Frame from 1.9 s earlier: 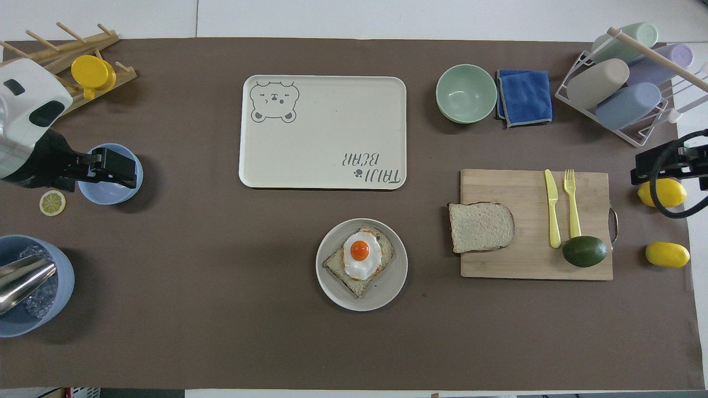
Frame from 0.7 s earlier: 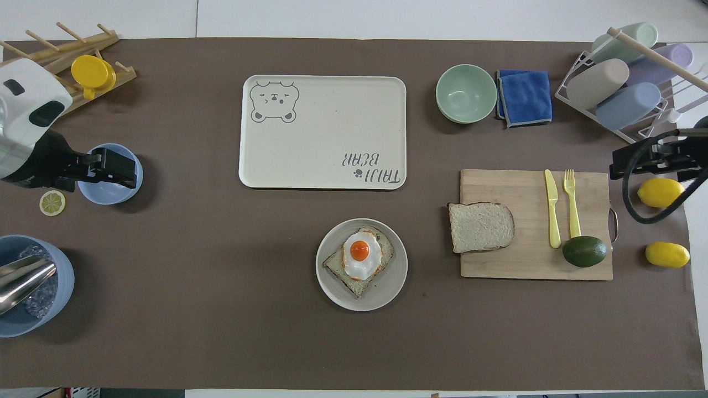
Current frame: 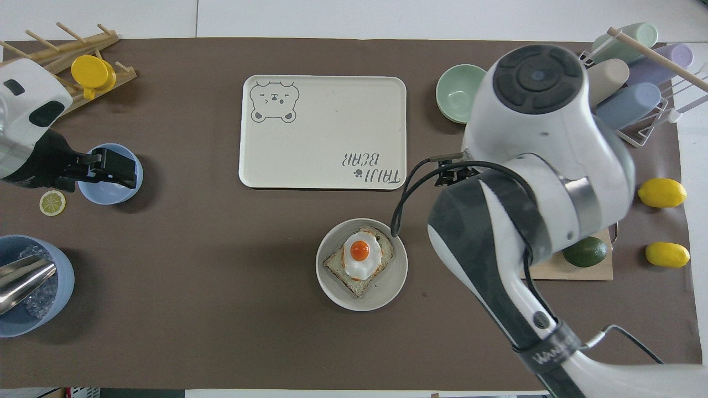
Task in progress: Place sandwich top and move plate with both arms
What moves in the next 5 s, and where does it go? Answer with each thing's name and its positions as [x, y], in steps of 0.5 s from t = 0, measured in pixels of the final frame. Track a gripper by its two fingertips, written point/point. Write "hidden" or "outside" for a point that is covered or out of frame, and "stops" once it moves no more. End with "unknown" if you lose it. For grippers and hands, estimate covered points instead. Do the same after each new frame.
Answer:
plain bread slice: hidden [481, 227] [481, 227] [481, 227] [481, 227] [481, 227] [479, 227] [449, 226] [392, 232] [368, 237] [364, 239]
robot's right gripper: [497, 179]/[446, 183] [453, 199]/[410, 198] [467, 211]/[427, 211] [468, 218]/[436, 218] [469, 226]/[438, 227] [472, 229]/[441, 231] [465, 231]/[455, 231] [436, 232]/[432, 233] [376, 245]/[372, 246] [355, 243]/[351, 244] [345, 251]/[338, 251]

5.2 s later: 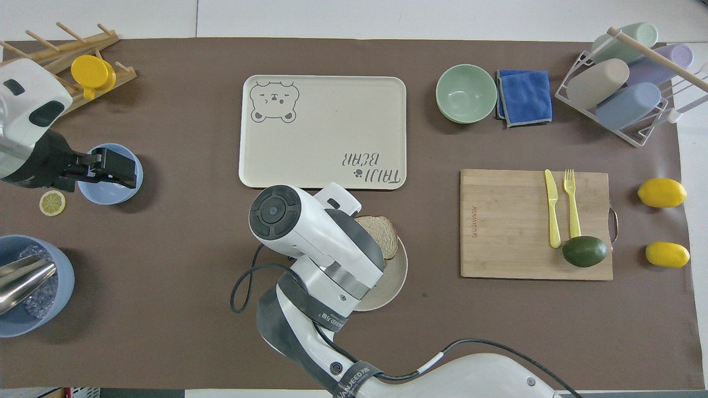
plain bread slice: [364, 240] hidden [363, 241] [363, 241] [363, 241] [363, 241] [363, 241] [363, 241] [363, 240] [362, 236] [350, 221]
round white plate: [362, 264] [362, 264] [362, 264] [362, 264] [362, 264] [362, 264] [362, 264] [362, 264] [362, 264] [362, 260] [350, 245]
bread slice with fried egg: hidden hidden [358, 260] [358, 260] [358, 260] [358, 260] [358, 260] [358, 260] [359, 259] [360, 256] [348, 242]
robot's left gripper: [129, 180]/[70, 184] [129, 180]/[70, 184] [127, 180]/[66, 184] [166, 194]/[108, 198] [268, 237]/[222, 241] [314, 247]/[280, 251] [326, 254]/[297, 257] [327, 254]/[305, 256] [324, 256]/[314, 256] [322, 254]/[319, 254] [308, 241]/[306, 241]
robot's right gripper: [346, 247]/[329, 248] [382, 215]/[335, 213] [550, 188]/[491, 178] [672, 183]/[606, 178] [700, 185]/[635, 188] [690, 186]/[629, 189] [691, 197]/[630, 199] [698, 197]/[637, 198] [707, 198]/[646, 198] stops

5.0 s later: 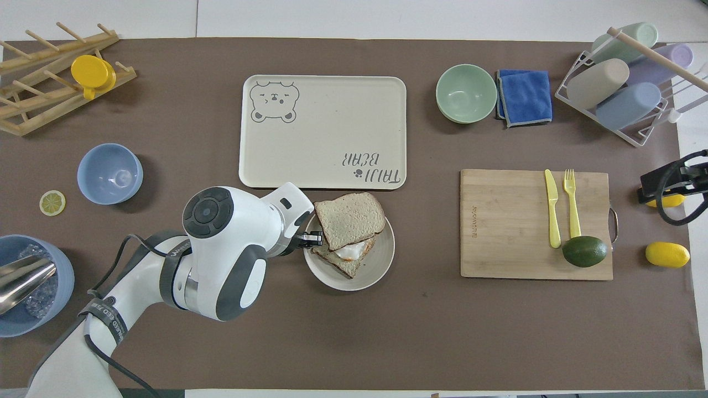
plain bread slice: [350, 220] [350, 209] [325, 152] [319, 115] [321, 103] stops
round white plate: [350, 244] [350, 234] [329, 182] [324, 143] [325, 130] stops
bread slice with fried egg: [347, 241] [348, 231] [326, 177] [321, 139] [322, 127] stops
robot's left gripper: [307, 241]/[305, 241] [307, 232]/[305, 232] [275, 181]/[273, 182] [278, 138]/[276, 138] [282, 128]/[280, 128] [281, 130]/[279, 130] [282, 129]/[278, 129] [266, 113]/[233, 116] [190, 110]/[144, 112] [112, 137]/[52, 138] [113, 190]/[50, 191]

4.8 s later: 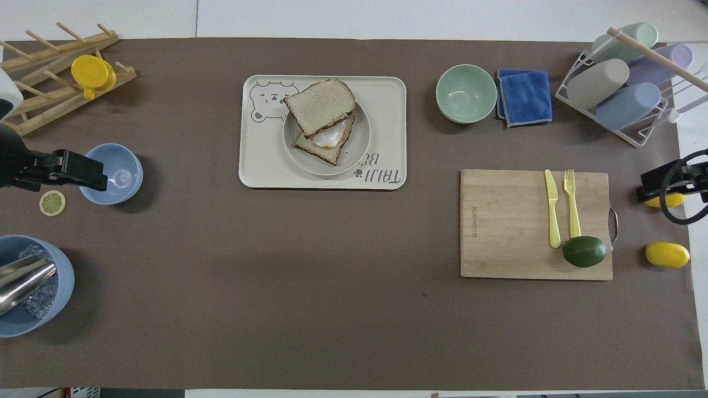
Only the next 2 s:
robot's left gripper: [99, 181]/[34, 182] [120, 190]/[59, 191] [131, 194]/[70, 194] stops

